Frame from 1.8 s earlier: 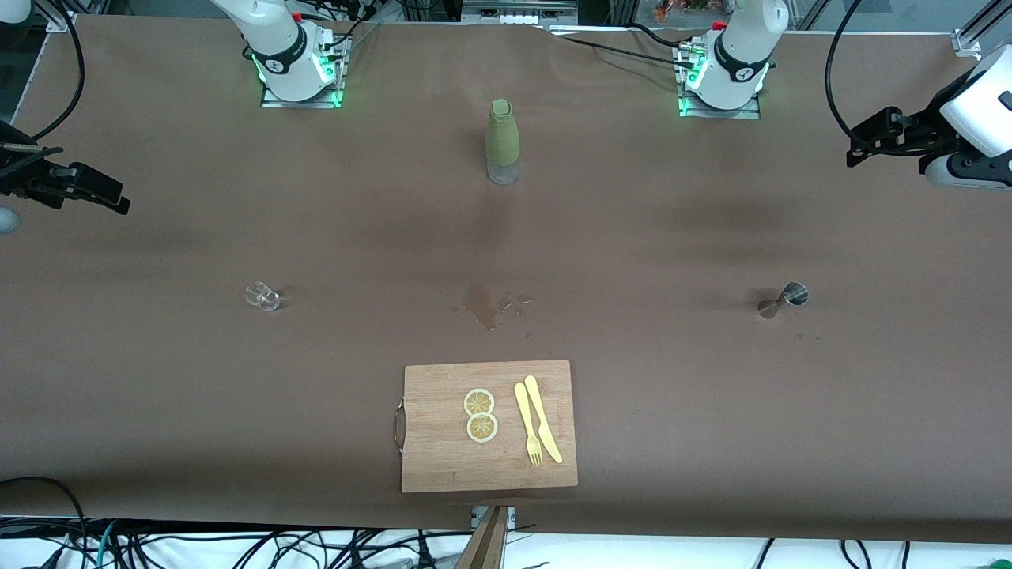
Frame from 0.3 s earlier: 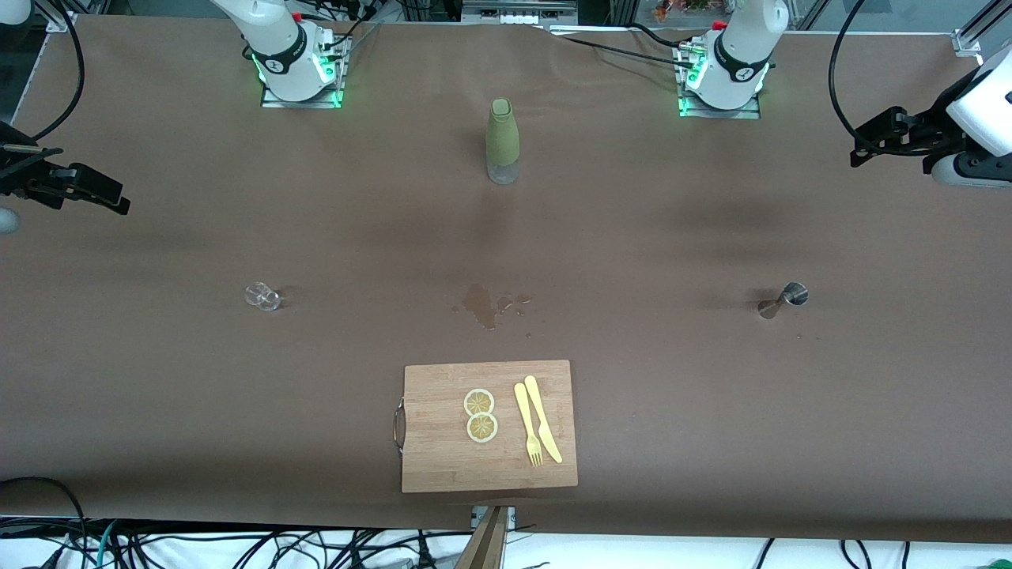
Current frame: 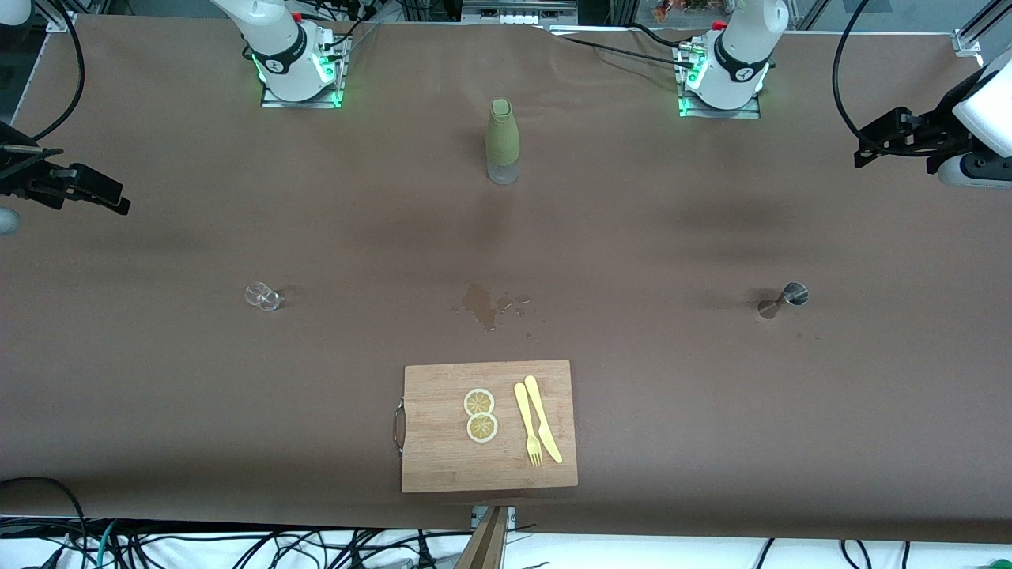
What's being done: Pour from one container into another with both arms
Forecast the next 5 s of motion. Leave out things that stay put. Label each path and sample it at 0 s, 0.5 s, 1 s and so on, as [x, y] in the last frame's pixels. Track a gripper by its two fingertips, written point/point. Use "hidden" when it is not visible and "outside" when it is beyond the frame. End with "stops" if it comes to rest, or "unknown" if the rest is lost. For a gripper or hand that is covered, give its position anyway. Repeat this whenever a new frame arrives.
robot's left gripper: [858, 160]/[924, 165] [865, 162]/[931, 166] [871, 162]/[936, 170] [885, 176]/[937, 200] [900, 183]/[938, 218] [902, 203]/[926, 245] [885, 226]/[901, 272] [865, 244]/[875, 289] [843, 258]/[851, 303] [817, 267]/[823, 310] [799, 274]/[807, 316]
robot's right gripper: [62, 204]/[123, 209] [63, 204]/[124, 209] [63, 204]/[124, 209] [63, 204]/[124, 209] [63, 204]/[124, 209] [69, 208]/[129, 213] [105, 246]/[159, 233] [133, 287]/[163, 253] [165, 317]/[180, 275] [209, 328]/[220, 286] [236, 322]/[244, 282]

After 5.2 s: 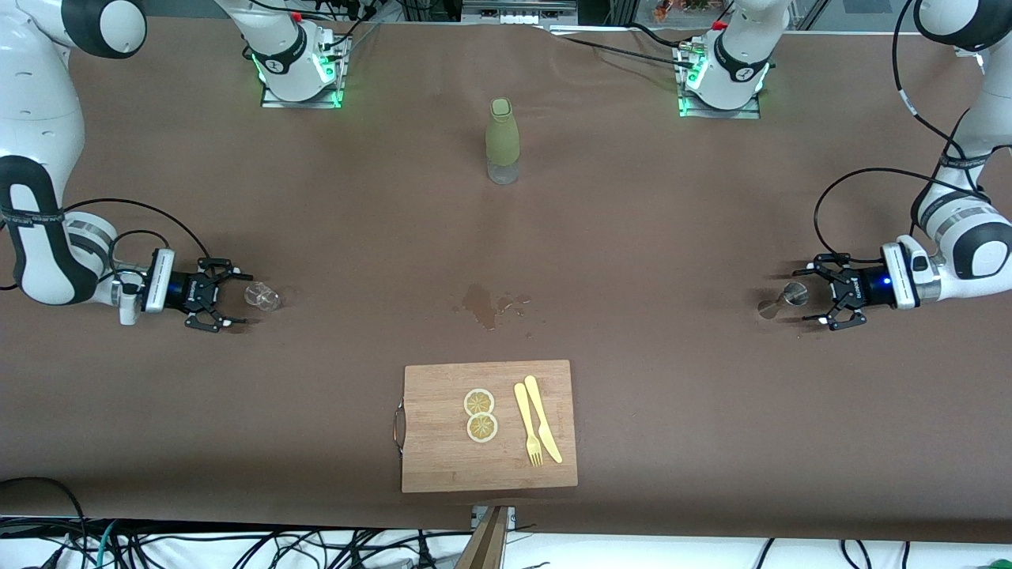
small clear glass: [263, 296] [263, 296] [263, 296] [263, 296] [263, 296] [263, 298] [266, 300] [277, 306] [288, 312] [305, 319] [331, 326]
metal jigger: [783, 300] [783, 300] [783, 300] [783, 300] [783, 300] [783, 301] [782, 303] [781, 305] [780, 307] [774, 309] [757, 311]
robot's left gripper: [793, 277]/[803, 318] [779, 281]/[789, 321] [772, 286]/[783, 326] [763, 290]/[775, 330] [756, 293]/[766, 328] [750, 305]/[754, 319] [751, 310]/[752, 314] [751, 309]/[752, 313] [754, 310]/[755, 314] [754, 310]/[754, 314] [737, 309]/[737, 313]
robot's right gripper: [245, 319]/[252, 279] [260, 318]/[265, 279] [267, 318]/[271, 279] [268, 317]/[272, 280] [270, 315]/[273, 283] [271, 311]/[274, 290] [271, 312]/[273, 291] [272, 314]/[274, 293] [289, 321]/[290, 300] [314, 330]/[314, 308] [337, 338]/[337, 315]

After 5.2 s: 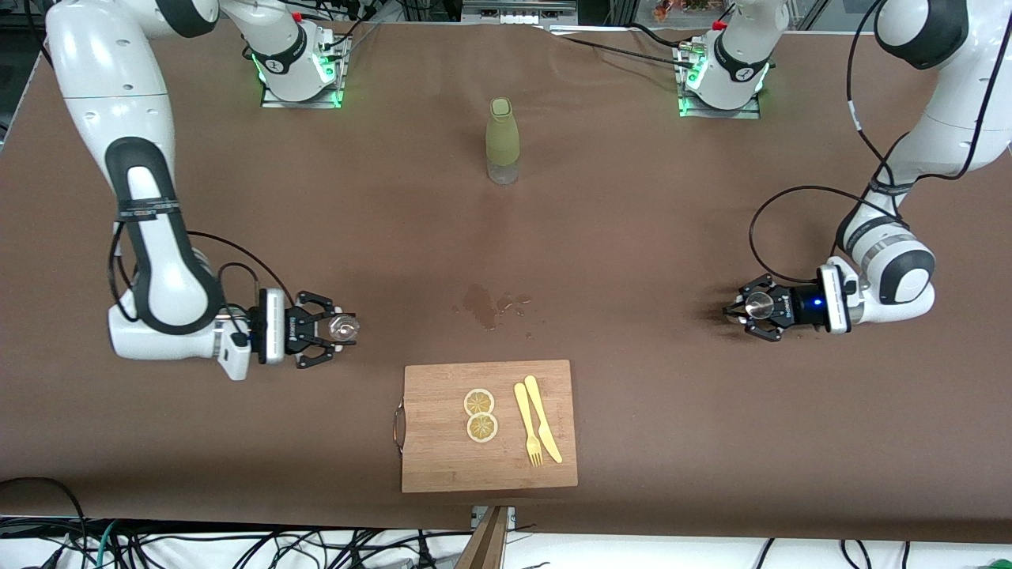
small clear glass: [343, 329] [393, 330] [435, 327] [465, 317] [486, 305] [502, 296] [511, 293] [516, 292] stops
metal jigger: [749, 311] [711, 323] [668, 326] [627, 325] [592, 320] [563, 309] [551, 302] [546, 300] stops
robot's left gripper: [722, 311]/[723, 315] [687, 322]/[688, 326] [646, 326]/[647, 330] [603, 326]/[604, 330] [568, 321]/[569, 325] [540, 308]/[541, 313] [525, 302]/[526, 306] stops
robot's right gripper: [355, 341]/[354, 317] [398, 344]/[399, 320] [438, 344]/[440, 320] [467, 332]/[470, 308] [479, 320]/[484, 296] [494, 315]/[499, 291] [505, 306]/[510, 282] stops

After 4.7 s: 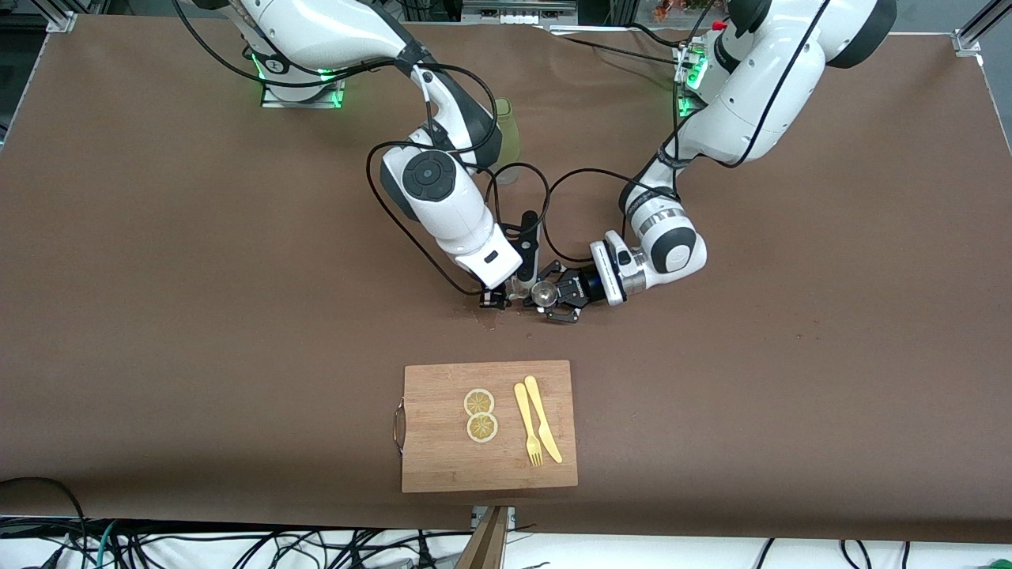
small clear glass: [519, 291] [520, 291] [520, 291] [519, 292] [517, 294] [507, 297] [500, 299] [502, 297] [509, 291] [517, 286] [520, 283]
robot's right gripper: [506, 306]/[508, 283] [507, 304]/[509, 282] [506, 305]/[508, 284] [505, 310]/[506, 288] [502, 316]/[503, 294] [498, 317]/[498, 296] [480, 324]/[481, 302] [481, 321]/[481, 299] [495, 308]/[494, 286] [505, 299]/[503, 278] [512, 296]/[510, 276]

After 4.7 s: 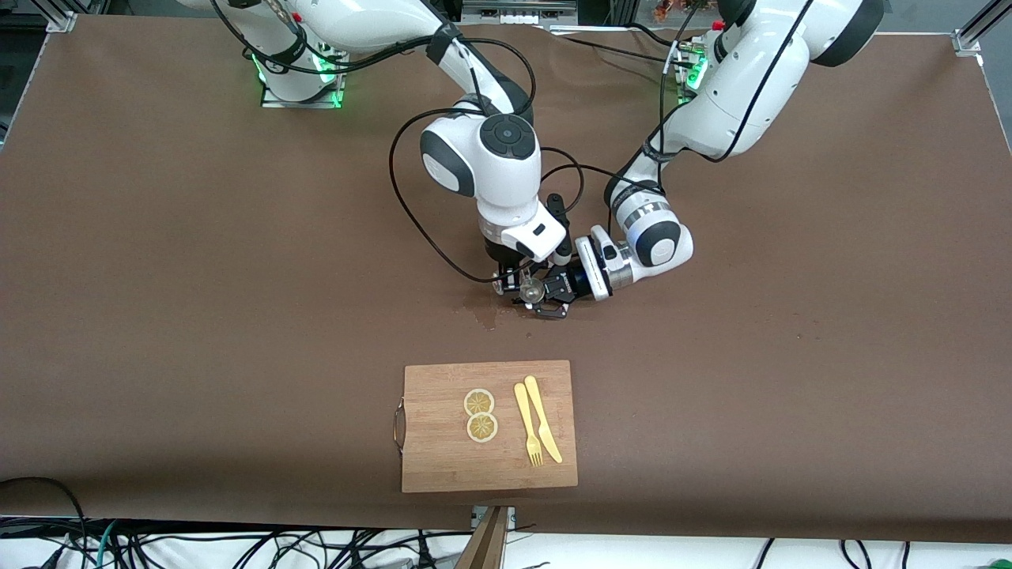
small clear glass: [520, 283] [520, 284] [509, 289] [479, 300] [448, 312] [386, 313] [313, 310] [262, 304] [265, 293] stops
metal jigger: [531, 297] [531, 297] [536, 299] [549, 305] [561, 310] [601, 313] [650, 315] [704, 312] [759, 302] [776, 300] [769, 299]
robot's left gripper: [510, 301]/[512, 305] [510, 301]/[512, 305] [510, 301]/[512, 305] [515, 306]/[517, 310] [536, 316]/[537, 320] [574, 327]/[576, 331] [615, 327]/[616, 331] [680, 321]/[681, 325] [738, 308]/[740, 312] stops
robot's right gripper: [509, 297]/[506, 276] [512, 298]/[509, 276] [505, 306]/[504, 285] [499, 314]/[502, 291] [452, 328]/[461, 302] [373, 339]/[383, 311] [298, 339]/[308, 313] [267, 324]/[274, 301] [274, 310]/[279, 290] [286, 305]/[290, 285] [279, 309]/[286, 284]

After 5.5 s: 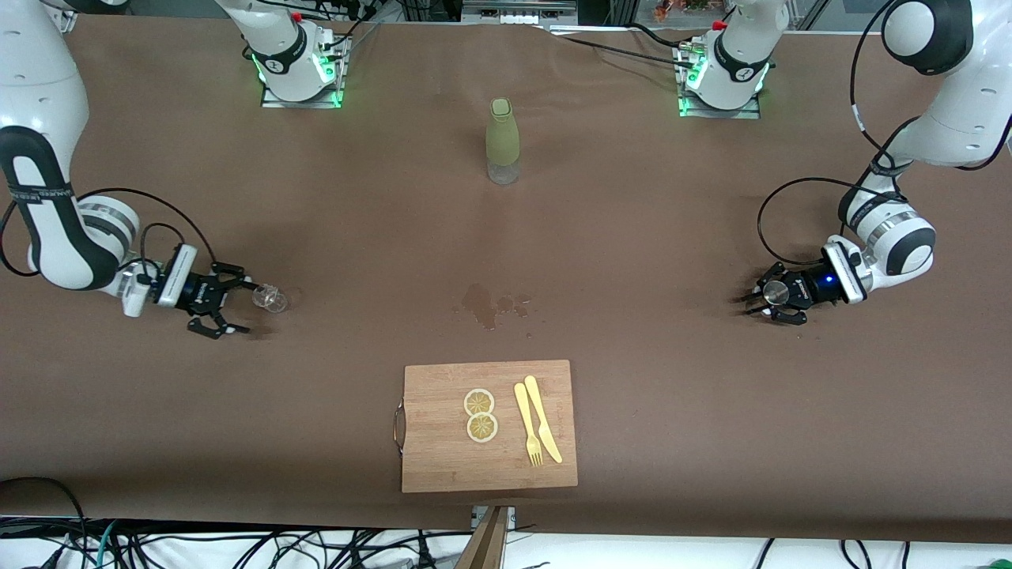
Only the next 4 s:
robot's left gripper: [744, 303]/[748, 312] [746, 284]/[761, 321] [772, 276]/[786, 315] [817, 273]/[827, 316] [859, 253]/[866, 301] [858, 230]/[870, 278] [840, 210]/[869, 248] [819, 191]/[869, 214] [824, 171]/[885, 184]
robot's right gripper: [250, 328]/[262, 290] [189, 329]/[206, 287] [183, 319]/[213, 282] [198, 305]/[245, 289] [168, 272]/[222, 276] [108, 211]/[168, 221] [64, 187]/[123, 202] [62, 186]/[122, 200] [62, 195]/[124, 205]

